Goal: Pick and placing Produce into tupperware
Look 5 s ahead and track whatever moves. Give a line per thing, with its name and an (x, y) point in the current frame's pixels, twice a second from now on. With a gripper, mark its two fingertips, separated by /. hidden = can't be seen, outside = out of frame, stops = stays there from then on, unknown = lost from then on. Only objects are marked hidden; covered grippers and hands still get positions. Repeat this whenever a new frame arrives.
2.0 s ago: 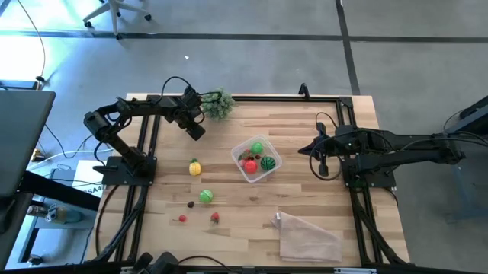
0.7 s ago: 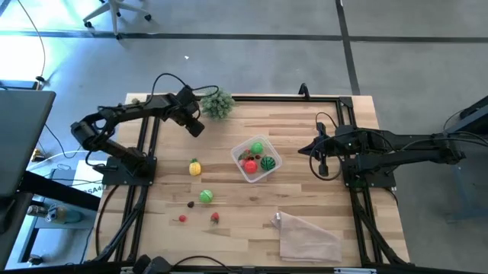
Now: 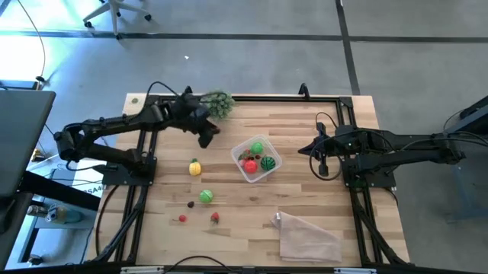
small red berry: (218, 130) (239, 142) (248, 151) hidden hidden hidden hidden hidden (251, 156) stops
robot's left gripper: (218, 129)/(219, 132) (239, 140)/(240, 144) (251, 150)/(252, 154) (251, 152)/(252, 156) (251, 151)/(252, 156) (251, 151)/(252, 156) (250, 149)/(252, 157) (240, 153)/(241, 163) (214, 146)/(218, 157) (179, 160)/(187, 165) (191, 165)/(200, 169)

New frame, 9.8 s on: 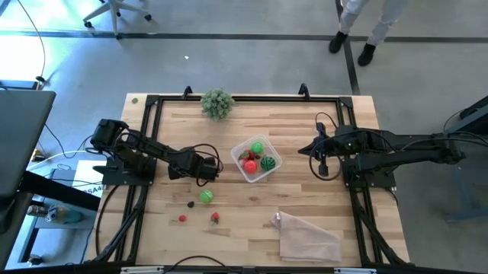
yellow toy pineapple: hidden hidden (216, 152) (244, 143) (253, 148) (254, 151) (253, 152) hidden hidden hidden (249, 155)
robot's left gripper: (191, 170)/(200, 168) (194, 165)/(204, 164) (212, 153)/(222, 152) (241, 144)/(251, 145) (249, 150)/(258, 152) (248, 153)/(257, 155) (248, 154)/(257, 156) (246, 152)/(259, 155) (246, 148)/(260, 152) (234, 142)/(248, 149) (221, 144)/(234, 153)

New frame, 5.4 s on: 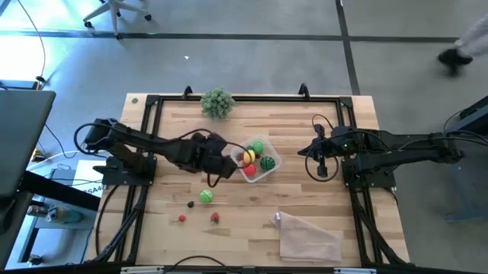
robot's left gripper: (217, 144)/(230, 154) (209, 150)/(222, 160) (199, 161)/(212, 170) (186, 190)/(200, 191) (197, 199)/(211, 197) (199, 205)/(212, 197) (200, 200)/(214, 193) stops

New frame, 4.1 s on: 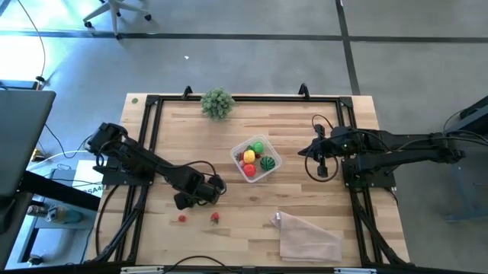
light green toy cabbage: hidden hidden hidden hidden hidden hidden (239, 159) (250, 161) (257, 162) stops
robot's left gripper: (199, 200)/(213, 193) (200, 200)/(214, 193) (199, 199)/(213, 193) (200, 199)/(211, 194) (200, 199)/(211, 194) (206, 192)/(217, 187) (228, 164)/(240, 161) (244, 154)/(257, 153) (242, 152)/(255, 152) (228, 148)/(240, 154) (207, 165)/(219, 174)

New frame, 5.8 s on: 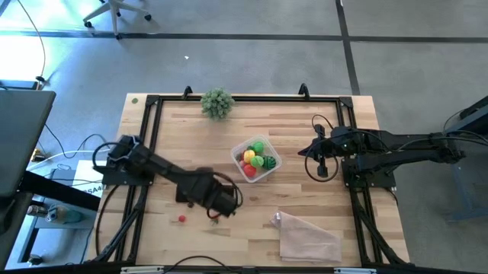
robot's left gripper: (202, 194)/(214, 194) (208, 211)/(218, 209) (210, 216)/(220, 215) (208, 218)/(222, 216) (208, 218)/(222, 216) (208, 218)/(222, 215) (208, 216)/(222, 214) (209, 216)/(221, 214) (211, 217)/(217, 215) (211, 217)/(217, 215) (217, 202)/(224, 201)

